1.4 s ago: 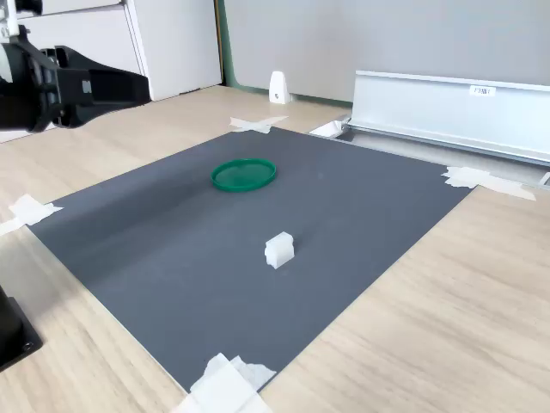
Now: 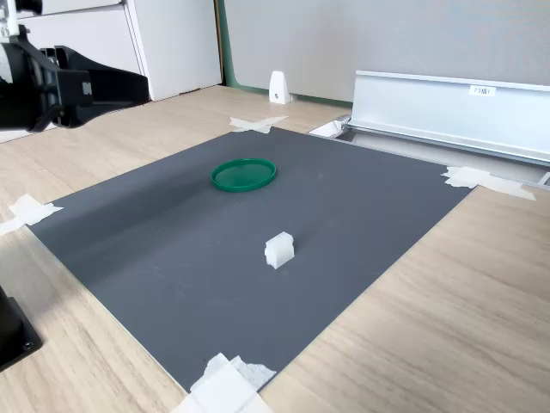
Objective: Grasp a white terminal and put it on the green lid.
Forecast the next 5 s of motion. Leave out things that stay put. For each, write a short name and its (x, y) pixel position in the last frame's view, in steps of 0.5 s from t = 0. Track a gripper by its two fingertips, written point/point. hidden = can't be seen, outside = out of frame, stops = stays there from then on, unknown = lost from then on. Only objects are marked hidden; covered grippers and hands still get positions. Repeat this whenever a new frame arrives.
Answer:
white terminal block: (279, 250) (279, 250) (279, 250) (279, 250) (279, 250) (279, 250) (279, 250) (279, 250) (275, 250) (251, 200) (240, 155)
gripper: (138, 91)/(138, 91) (154, 72)/(154, 72) (140, 51)/(140, 51) (132, 112)/(135, 112) (172, 165)/(207, 173) (222, 165)/(271, 175) (247, 211)/(298, 230) (250, 229)/(300, 251) (254, 242)/(292, 261) (244, 211)/(252, 214) (232, 141)/(240, 142)

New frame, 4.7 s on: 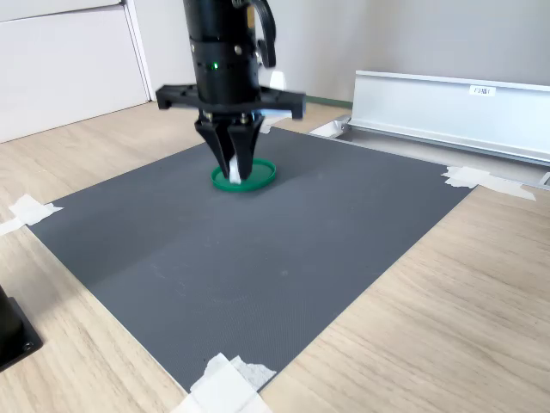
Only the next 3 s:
white terminal block: (238, 168) (241, 147) (241, 155) (241, 164) (241, 169) stops
gripper: (234, 169)/(242, 170) (236, 149)/(244, 150) (222, 159)/(256, 161) (233, 130)/(245, 130) (181, 63)/(182, 63) (129, 57)/(129, 57) (135, 75)/(135, 75)

